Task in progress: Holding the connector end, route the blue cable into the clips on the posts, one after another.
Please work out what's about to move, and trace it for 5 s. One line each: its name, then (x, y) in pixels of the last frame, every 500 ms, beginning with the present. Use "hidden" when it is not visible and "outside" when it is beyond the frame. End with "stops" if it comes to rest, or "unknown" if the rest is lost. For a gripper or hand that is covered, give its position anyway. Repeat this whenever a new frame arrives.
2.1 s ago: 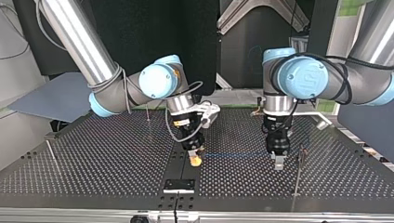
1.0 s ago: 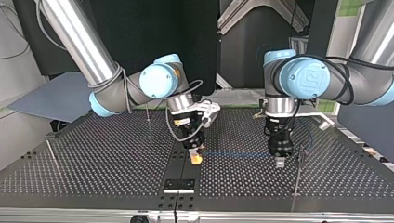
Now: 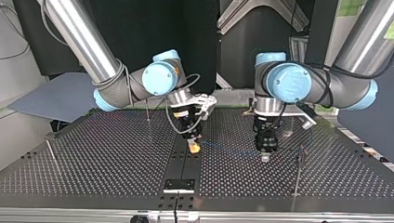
blue cable with connector: (275, 128) (272, 124) (270, 122) (267, 120) (263, 118) (260, 117) (257, 115) (253, 114) (249, 114) (247, 112) (245, 110)
robot's left gripper: (263, 157) (249, 146) (236, 128) (224, 116) (210, 104) (206, 96) (203, 92) (199, 86) (197, 81) (193, 77) (184, 70)
robot's right gripper: (196, 142) (190, 133) (181, 121) (178, 110) (174, 101) (170, 94) (162, 88) (156, 83) (152, 77) (145, 76) (141, 77)

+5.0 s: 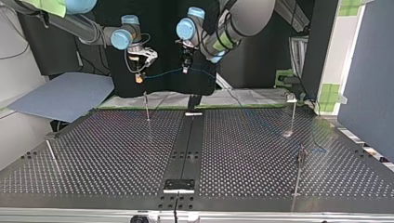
blue cable with connector: (245, 110) (240, 104) (234, 107) (232, 108) (232, 109) (229, 109) (226, 109) (226, 110) stops
robot's left gripper: (184, 70) (175, 71) (164, 80) (163, 81) (163, 83) (163, 84) (159, 85) (156, 86) (152, 86) (152, 86) (153, 90)
robot's right gripper: (141, 77) (137, 76) (132, 77) (130, 78) (131, 80) (126, 80) (117, 82) (116, 85) stops

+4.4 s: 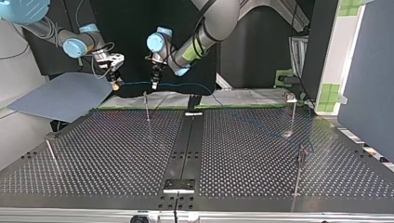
blue cable with connector: (227, 110) (227, 112) (227, 113) (227, 115) (226, 117) (225, 117) (224, 118) (224, 118) (223, 119) stops
robot's left gripper: (153, 86) (152, 90) (154, 92) (155, 98) (157, 99) (157, 100) (157, 101) (157, 100) (156, 103) (158, 107) (161, 111)
robot's right gripper: (118, 85) (119, 85) (118, 88) (118, 90) (117, 91) (116, 94) (115, 96) (116, 94) (114, 97) (112, 100) (111, 104)

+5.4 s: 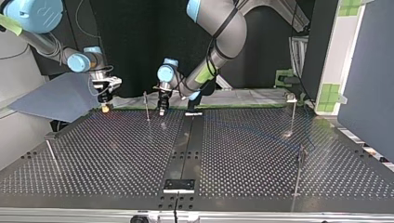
robot's left gripper: (161, 112) (161, 113) (163, 114) (159, 110) (157, 111) (159, 105) (156, 103) (160, 95) (152, 95) (149, 91) (147, 90)

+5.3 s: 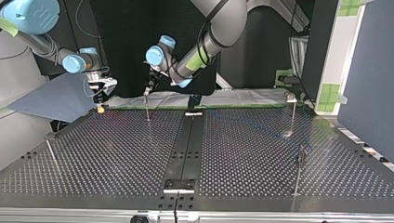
robot's left gripper: (147, 90) (148, 91) (144, 94) (146, 93) (152, 88) (154, 84) (159, 79) (166, 72) (178, 63) (190, 55) (199, 47)
robot's right gripper: (104, 108) (103, 108) (101, 108) (102, 108) (103, 107) (103, 107) (103, 107) (103, 107) (101, 107) (95, 113) (93, 119)

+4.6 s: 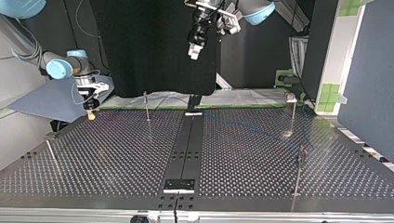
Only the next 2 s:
robot's left gripper: (192, 54) (200, 45) stops
robot's right gripper: (95, 114) (92, 120) stops

